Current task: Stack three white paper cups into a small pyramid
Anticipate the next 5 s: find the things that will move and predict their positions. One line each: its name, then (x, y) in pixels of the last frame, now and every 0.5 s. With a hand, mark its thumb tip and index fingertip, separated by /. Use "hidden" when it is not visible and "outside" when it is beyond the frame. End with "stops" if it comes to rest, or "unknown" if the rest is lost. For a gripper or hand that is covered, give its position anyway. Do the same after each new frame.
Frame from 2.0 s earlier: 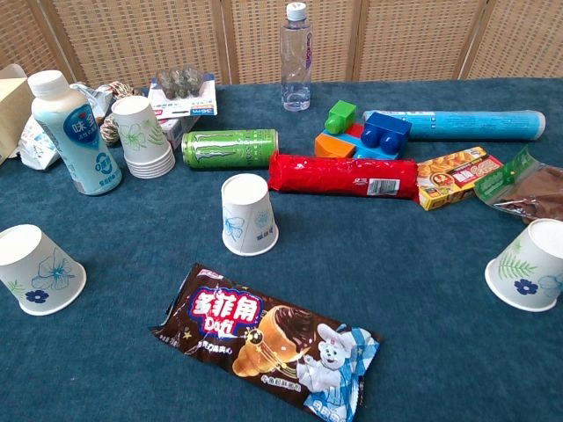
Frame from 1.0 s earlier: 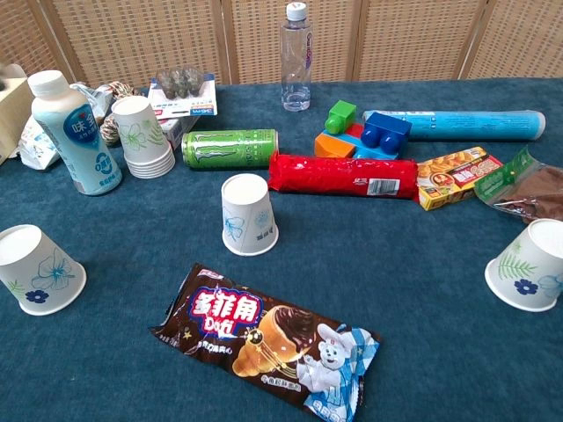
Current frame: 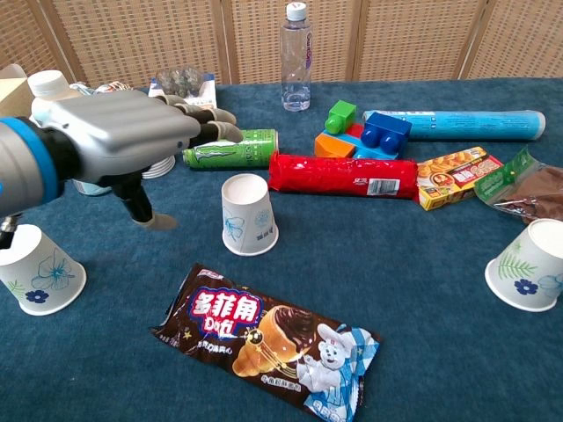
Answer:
white paper cup with light blue flowers: (249, 215) (249, 215) (249, 215) (248, 218) (263, 210) (307, 199) (333, 206) (333, 210) (334, 216) stops
left robot hand: (176, 223)/(241, 139) (199, 228)/(258, 149) (215, 231)/(261, 161) (228, 227)/(262, 173) (245, 217)/(275, 169) (290, 207)/(320, 156) (315, 214)/(345, 164) (316, 219)/(344, 169) (309, 217)/(350, 150) (242, 203)/(295, 128) (166, 197)/(233, 114)

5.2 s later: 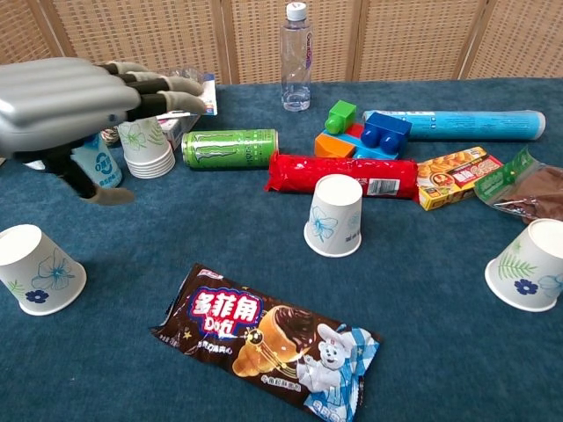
white paper cup with flowers and fern: (38, 270) (38, 270) (38, 270) (38, 270) (39, 268) (54, 250) (111, 199) (181, 189) (242, 195) (263, 193) (274, 194)
left robot hand: (134, 197)/(206, 110) (43, 224)/(125, 132) (12, 258)/(84, 171) (0, 287)/(63, 204) (6, 288)/(78, 208) (40, 269)/(86, 214) (104, 217)/(138, 163) (174, 206)/(205, 152) (237, 213)/(265, 158) (258, 211)/(285, 157) (270, 211)/(296, 157)

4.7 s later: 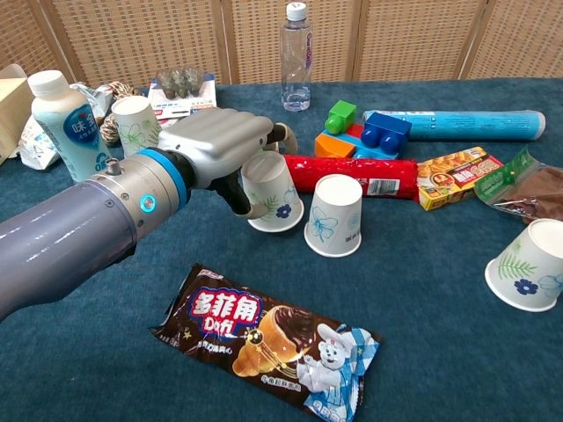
left robot hand: (267, 209)/(293, 156) (272, 213)/(297, 157) (260, 203)/(295, 126) (199, 178)/(246, 83) (95, 175)/(157, 70) (15, 151)/(43, 39) outside outside outside outside outside
right robot hand: outside outside outside outside outside outside outside outside outside (561, 268)/(521, 179) (561, 273)/(513, 203)

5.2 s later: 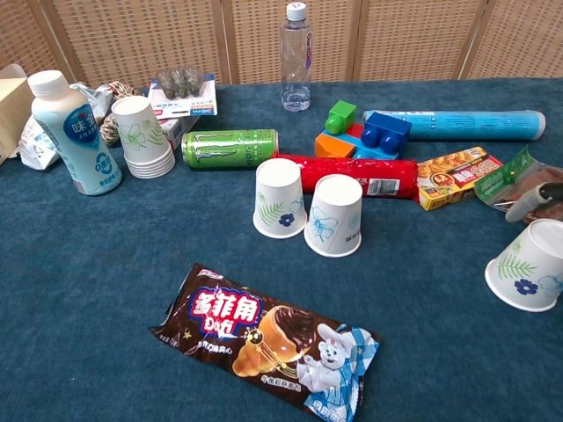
white paper cup with flowers and fern: (530, 266) (529, 261) (501, 195) (408, 132) (308, 126) (302, 134) (314, 144) (316, 149) (316, 154) stops
right robot hand: (561, 277)/(508, 219) (549, 274)/(516, 228) (516, 207)/(484, 158) (419, 141)/(385, 93) (309, 136)/(281, 86) (297, 144)/(273, 97) (309, 155)/(285, 108) (311, 159)/(287, 113) (312, 163)/(280, 105) (310, 163)/(260, 71) (355, 77)/(321, 0)

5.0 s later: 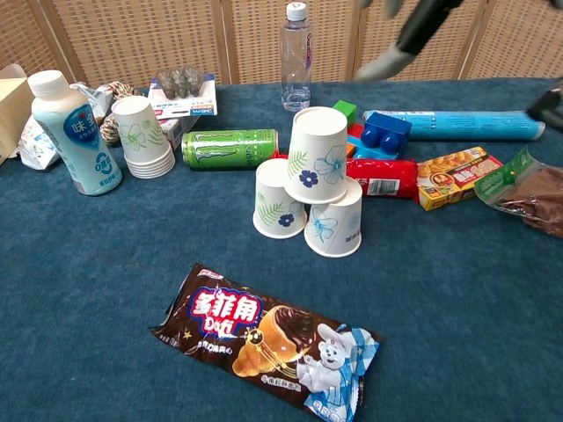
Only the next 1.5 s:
right robot hand: (355, 77)/(321, 0) (520, 48)/(523, 0) outside outside

